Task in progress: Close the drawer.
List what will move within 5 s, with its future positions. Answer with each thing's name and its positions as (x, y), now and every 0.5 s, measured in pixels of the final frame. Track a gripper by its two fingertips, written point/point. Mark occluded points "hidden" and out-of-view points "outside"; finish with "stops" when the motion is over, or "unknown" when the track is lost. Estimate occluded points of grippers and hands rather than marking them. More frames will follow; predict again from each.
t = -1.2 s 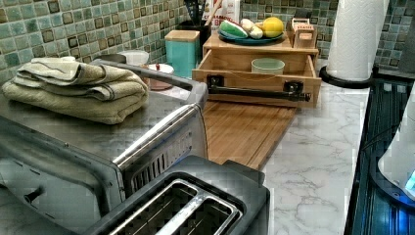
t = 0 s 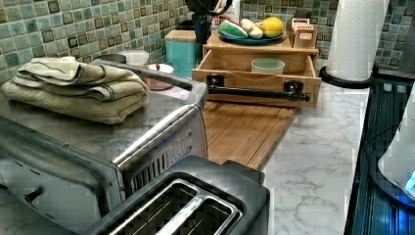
wooden drawer with black handle: (257, 79) (257, 79) (257, 79) (257, 79) (257, 79) (257, 78) (257, 75) (258, 71) (259, 67) (259, 64) (259, 62)
black robot gripper: (200, 57)/(202, 55) (206, 75)/(207, 73) (211, 92)/(213, 90) (220, 108)/(222, 106) (228, 117)/(231, 115) (240, 113)/(242, 112) (250, 105)/(253, 104) (251, 98)/(253, 97) (250, 89)/(253, 88) (249, 82)/(251, 80) (247, 79)/(250, 78)

